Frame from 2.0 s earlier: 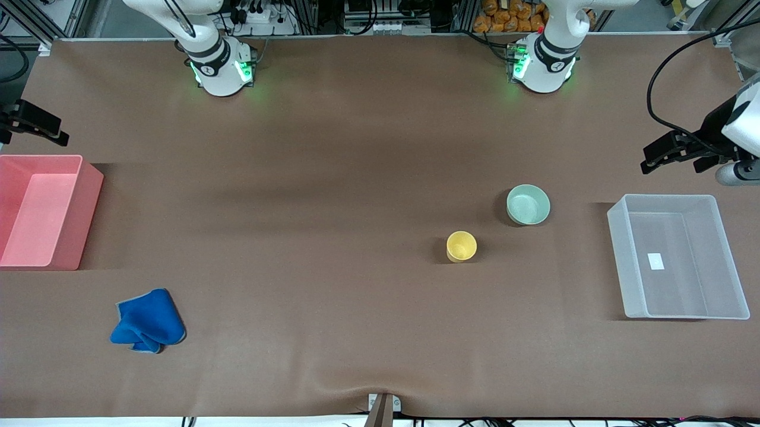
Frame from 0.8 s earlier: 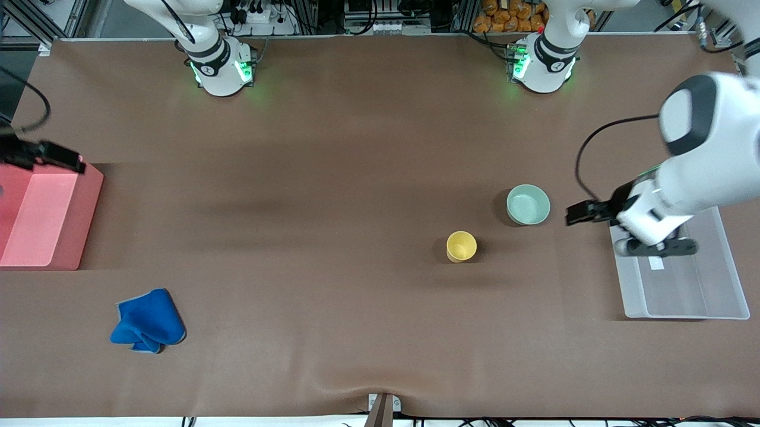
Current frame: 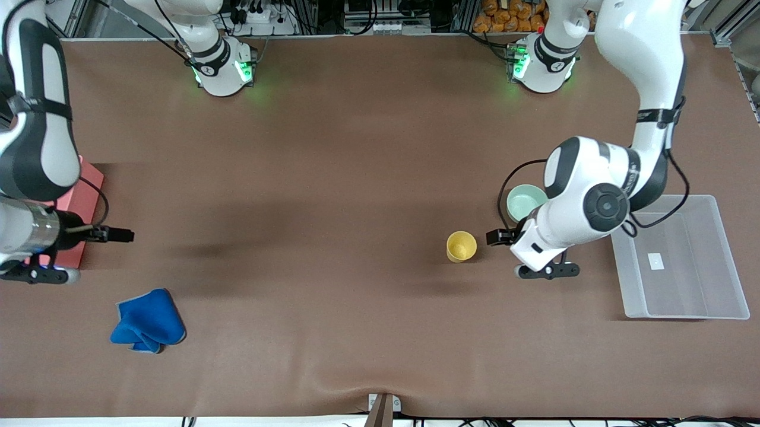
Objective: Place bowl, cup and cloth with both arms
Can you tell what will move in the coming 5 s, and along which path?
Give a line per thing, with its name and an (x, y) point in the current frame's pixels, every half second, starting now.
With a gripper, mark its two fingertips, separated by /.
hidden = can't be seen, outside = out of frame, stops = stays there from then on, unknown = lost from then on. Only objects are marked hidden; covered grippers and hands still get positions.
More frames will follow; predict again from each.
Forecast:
yellow cup: (461, 247) (461, 247) (461, 247) (474, 255) (551, 250) (641, 240) (660, 250) (661, 264) (663, 277) stops
robot's left gripper: (493, 242)/(528, 240) (470, 245)/(502, 244) (462, 246)/(484, 245) (481, 254)/(482, 254) (562, 250)/(563, 250) (665, 240)/(666, 240) (687, 255)/(688, 256) (687, 275)/(688, 275) (675, 280)/(676, 280) (668, 282)/(678, 283) (673, 282)/(693, 285)
robot's right gripper: (93, 233)/(130, 236) (108, 276)/(143, 279) (97, 292)/(132, 287) (92, 321)/(130, 306) (103, 338)/(141, 321) (124, 341)/(160, 328) (135, 341)/(170, 329) (148, 344)/(173, 335) (162, 342)/(163, 341) (154, 347)/(156, 346) (133, 347)/(135, 347)

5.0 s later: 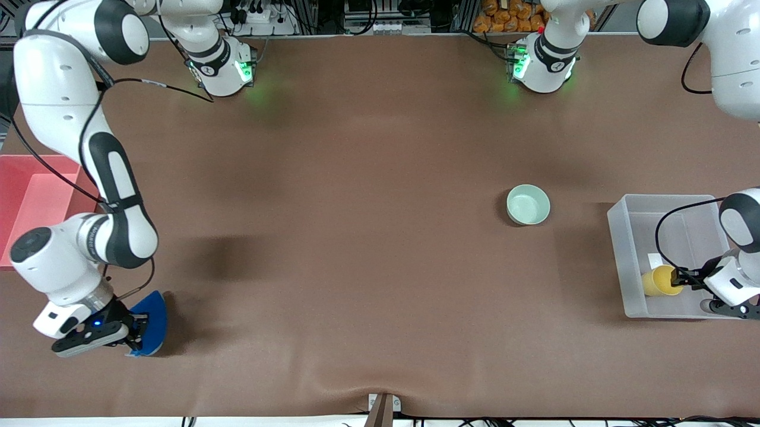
pale green bowl: (527, 205) (527, 205) (527, 205) (527, 205) (527, 205) (527, 205) (538, 211) (590, 215) (656, 218) (672, 229) (666, 236)
blue cloth: (142, 324) (105, 301) (62, 254) (29, 194) (7, 171) (18, 176) (31, 177) (43, 177) (50, 184) (52, 189) (52, 191)
robot's left gripper: (673, 283)/(692, 286) (675, 271)/(705, 273) (596, 245)/(634, 243) (541, 223)/(574, 221) (531, 210)/(559, 207) (533, 204)/(552, 203) (544, 206)/(546, 206) (607, 214)/(608, 214) (694, 209)/(695, 209) (693, 230)/(693, 230) (676, 239)/(677, 239)
robot's right gripper: (136, 347)/(138, 347) (94, 330)/(96, 330) (50, 284)/(52, 283) (17, 218)/(19, 218) outside (4, 197)/(6, 197) (24, 196)/(26, 196) (32, 197)/(34, 197) (39, 200)/(41, 200) (45, 206)/(47, 206) (44, 207)/(46, 207)

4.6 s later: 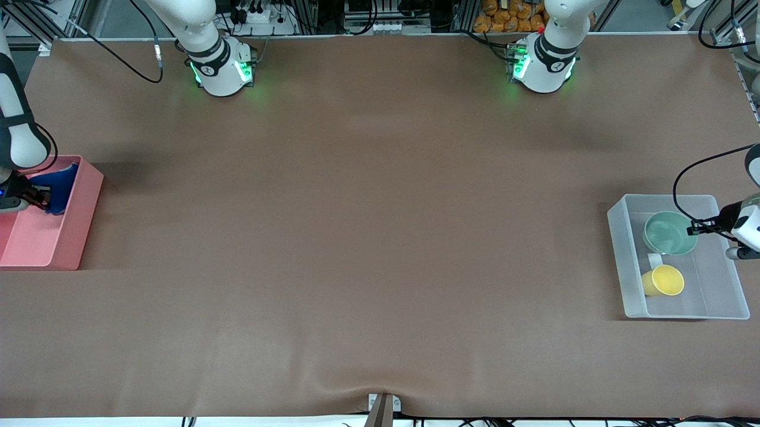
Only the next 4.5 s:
pale green bowl: (670, 234) (665, 237) (661, 240) stops
robot's left gripper: (690, 232)/(691, 232) (674, 240)/(675, 240) (681, 247)/(702, 248) (697, 256)/(737, 259) (662, 268)/(704, 267) (635, 241)/(678, 235) (623, 174)/(671, 171) (635, 146)/(686, 143) (659, 149)/(710, 148) (658, 150)/(709, 150)
robot's right gripper: (45, 206)/(47, 206) (40, 210)/(48, 209) outside/(37, 217) outside/(26, 205) (21, 177)/(64, 180) (37, 163)/(79, 168) (30, 159)/(75, 160) (21, 159)/(68, 158) (22, 158)/(69, 158) (30, 154)/(77, 156)

